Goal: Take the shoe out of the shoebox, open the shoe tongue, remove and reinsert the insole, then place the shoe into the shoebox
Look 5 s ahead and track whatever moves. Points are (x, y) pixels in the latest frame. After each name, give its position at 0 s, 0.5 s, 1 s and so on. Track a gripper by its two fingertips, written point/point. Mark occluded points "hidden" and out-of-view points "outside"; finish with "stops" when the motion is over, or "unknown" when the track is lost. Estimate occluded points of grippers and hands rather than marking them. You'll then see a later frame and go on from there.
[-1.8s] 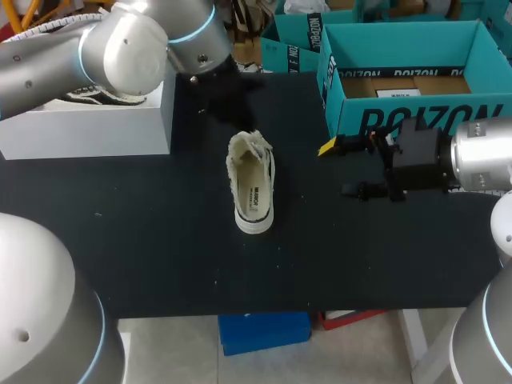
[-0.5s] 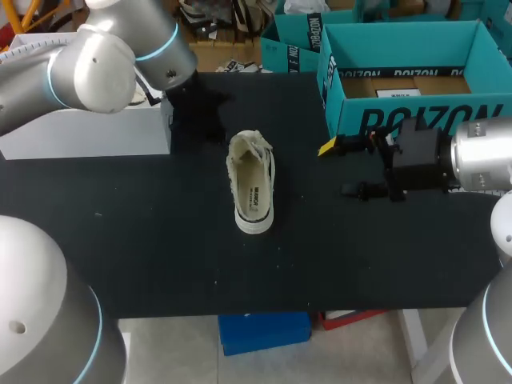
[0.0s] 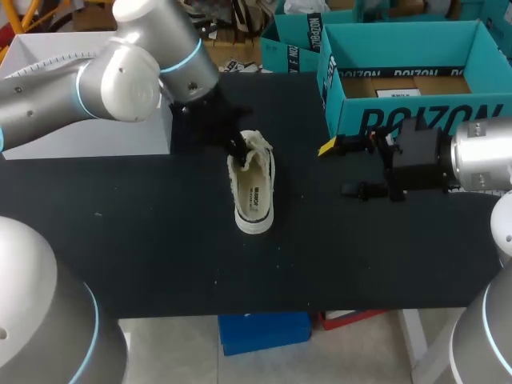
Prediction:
robot's left gripper: (245, 158)/(245, 158) (229, 154)/(229, 154) (247, 147)/(247, 147) (253, 163)/(253, 163) (251, 157)/(251, 157) (224, 140)/(224, 140) (213, 132)/(191, 147) (219, 122)/(186, 148) (201, 117)/(180, 149) (170, 124)/(165, 157) (156, 132)/(157, 166)

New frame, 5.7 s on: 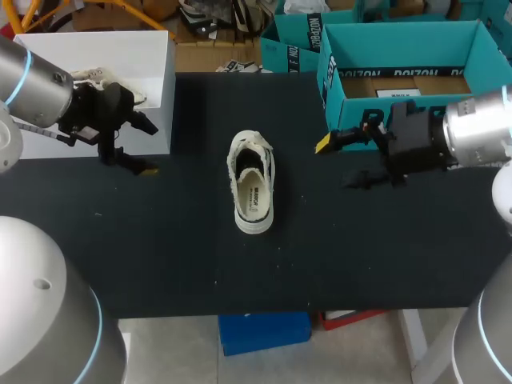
robot's right gripper: (318, 152)/(339, 182) (296, 135)/(328, 153) (276, 133)/(310, 137) (271, 142)/(291, 140) (259, 149)/(282, 147) (257, 160)/(276, 158) (258, 167)/(277, 165) (261, 173)/(279, 171) (261, 181)/(277, 179) (267, 182)/(268, 182) (267, 182)/(268, 182)

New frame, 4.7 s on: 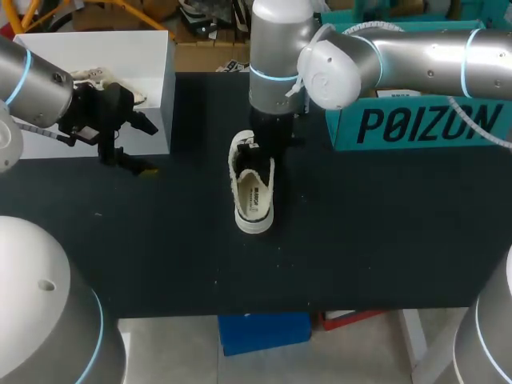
black and white canvas shoe: (252, 182) (254, 174) (257, 166) (269, 146) (294, 108) (320, 70) (354, 67) (411, 46) (413, 57) (415, 68) (414, 80)
robot's right gripper: (267, 182)/(268, 182) (267, 182)/(268, 182) (265, 175)/(266, 175) (283, 134)/(283, 134) (316, 72)/(316, 72) (328, 53)/(328, 53) (360, 48)/(359, 47) (417, 28)/(417, 27) (433, 33)/(433, 32) (423, 55)/(423, 55) (420, 71)/(419, 71)

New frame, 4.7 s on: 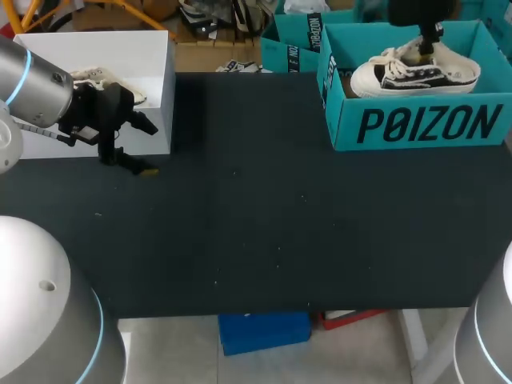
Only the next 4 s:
black and white canvas shoe: (416, 72) (413, 86) (412, 96) (408, 101) (407, 102) (405, 104) stops
robot's right gripper: (422, 61)/(422, 61) (417, 79)/(417, 78) (414, 93)/(414, 93) (410, 101)/(410, 101) (412, 97)/(411, 97) (407, 100)/(407, 99) (411, 103)/(407, 91) (421, 70)/(416, 50) (393, 43)/(394, 20)

